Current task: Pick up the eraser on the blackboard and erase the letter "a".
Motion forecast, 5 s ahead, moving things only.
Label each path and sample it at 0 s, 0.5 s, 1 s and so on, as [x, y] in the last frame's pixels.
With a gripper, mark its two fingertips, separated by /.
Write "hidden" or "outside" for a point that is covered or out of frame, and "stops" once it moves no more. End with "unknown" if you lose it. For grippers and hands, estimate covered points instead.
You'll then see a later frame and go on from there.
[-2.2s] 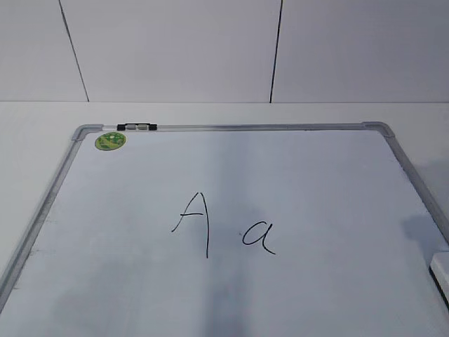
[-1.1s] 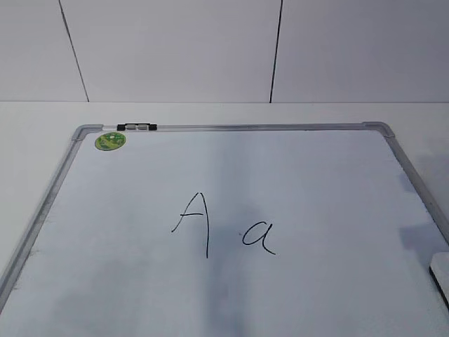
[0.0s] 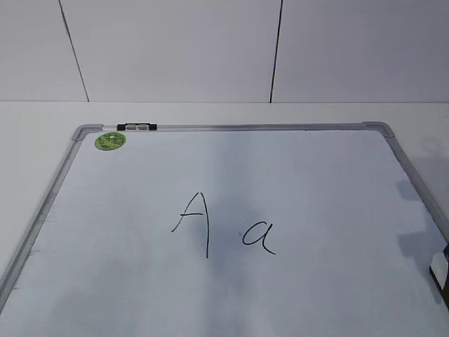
white eraser: [442, 278] [442, 278] [442, 278] [442, 278] [442, 278] [441, 283] [439, 289] [437, 291] [436, 291] [435, 290] [433, 287]
right gripper: [448, 307]/[448, 299] [446, 308]/[448, 300] [447, 308]/[448, 301] [448, 309]/[448, 301] [448, 309]/[448, 301] [441, 306]/[448, 297] [433, 302]/[448, 293] [425, 297]/[448, 288] [423, 296]/[448, 287] [418, 296]/[448, 287] [413, 290]/[448, 281]

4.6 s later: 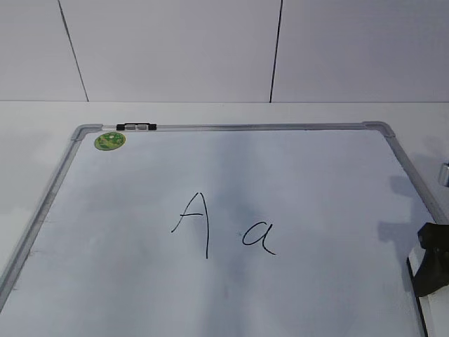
white eraser: [435, 290] [433, 286] [430, 283] [429, 282] [429, 282] [429, 282] [429, 282] [429, 282] [428, 282] [415, 244] [363, 231]
left gripper: outside outside [29, 209]/[0, 210] [34, 212]/[7, 215] [38, 214]/[15, 217] [40, 223]/[20, 225] [40, 223]/[23, 225] [39, 223]/[29, 224] stops
right gripper: [417, 296]/[448, 286] [412, 289]/[448, 280] [407, 282]/[448, 274] [405, 279]/[448, 271] [405, 280]/[448, 272] [405, 281]/[448, 272] [405, 281]/[448, 272] [404, 281]/[448, 272] [403, 280]/[448, 272] [385, 242]/[447, 236] [335, 231]/[390, 220]

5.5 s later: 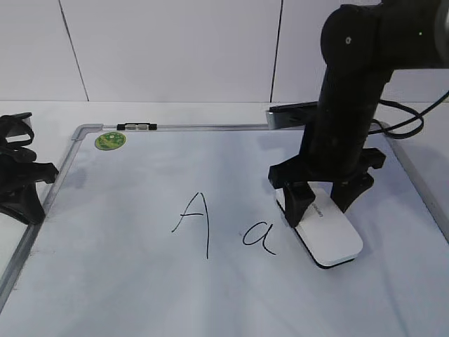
white eraser: [319, 225] [304, 230] [301, 237] [291, 244] [284, 249] [294, 241] [290, 243] [277, 252] [292, 239] [286, 226] [275, 212]
right gripper: [292, 226]/[343, 211] [277, 232]/[327, 216] [275, 239]/[324, 224] [266, 247]/[315, 229] [258, 251]/[307, 232] [269, 244]/[317, 226] [265, 247]/[313, 227] [251, 256]/[299, 235] [266, 241]/[316, 228] [262, 227]/[311, 214] [250, 213]/[298, 199]

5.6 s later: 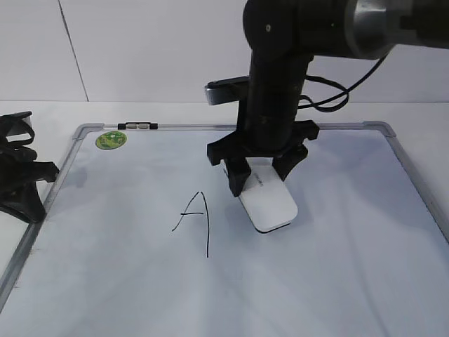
white eraser: [260, 194] [302, 182] [345, 170] [384, 162] [404, 167] [417, 175] [420, 189] [429, 187] [423, 193] [416, 200] [414, 204]
right gripper: [236, 196]/[283, 180] [278, 183]/[327, 171] [319, 171]/[370, 163] [357, 162]/[410, 157] [377, 166]/[432, 162] [389, 174]/[445, 171] [391, 189]/[447, 185] [401, 189]/[448, 184] [395, 192]/[447, 188] [388, 198]/[443, 194] [386, 202]/[440, 197]

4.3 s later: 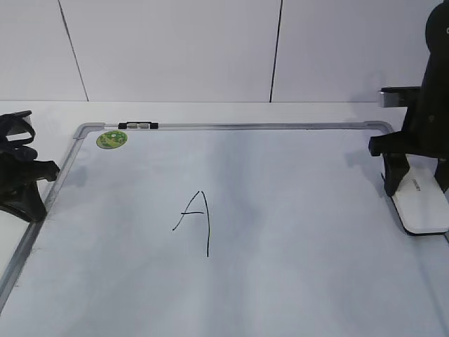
left gripper: [40, 221]/[31, 223] [41, 220]/[32, 222] [41, 220]/[32, 222] [41, 220]/[32, 221] [41, 220]/[32, 221] [42, 219]/[31, 220] [45, 216]/[30, 218] [40, 199]/[21, 202] [32, 177]/[11, 179] [16, 147]/[0, 150] outside
right gripper: [389, 196]/[444, 192] [387, 201]/[440, 197] [386, 202]/[439, 197] [386, 202]/[437, 199] [385, 200]/[436, 198] [384, 198]/[435, 197] [384, 198]/[435, 197] [384, 197]/[435, 196] [388, 185]/[440, 184] [403, 150]/[448, 148] [431, 98]/[448, 96]

